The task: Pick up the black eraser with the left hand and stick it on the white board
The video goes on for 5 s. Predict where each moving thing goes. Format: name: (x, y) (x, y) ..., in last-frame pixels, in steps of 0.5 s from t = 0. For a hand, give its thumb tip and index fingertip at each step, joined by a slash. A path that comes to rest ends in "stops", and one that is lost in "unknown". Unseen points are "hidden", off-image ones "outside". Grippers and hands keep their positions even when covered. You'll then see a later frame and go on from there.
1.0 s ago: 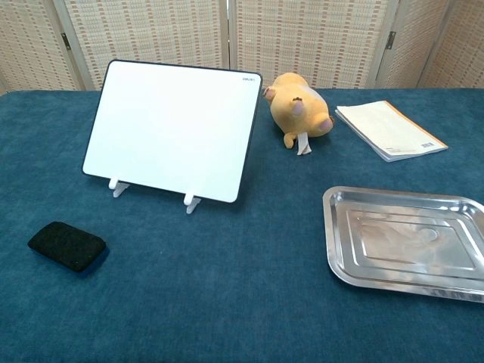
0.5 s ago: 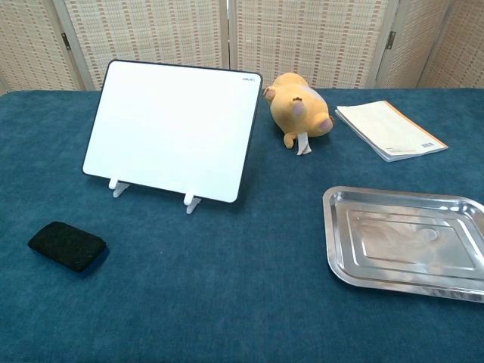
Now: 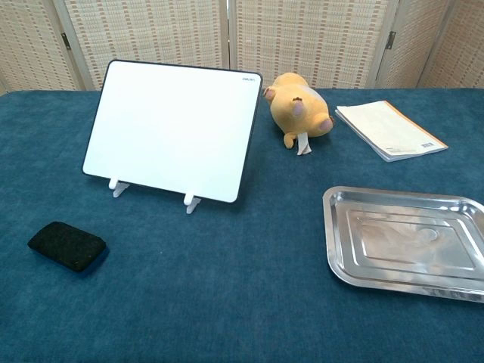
black eraser: (68, 247) (68, 247) (68, 247) (68, 247) (64, 239) (67, 195) (112, 126) (152, 111) (174, 114) (182, 120) (184, 118)
left robot hand: outside (32, 262)/(80, 207) (61, 275)/(102, 234) (63, 269)/(100, 231) (60, 261)/(87, 227) (65, 216)/(88, 181) (117, 148)/(129, 109) (159, 132)/(167, 95) (180, 134)/(188, 99) (189, 138)/(197, 105) (191, 138)/(208, 82)

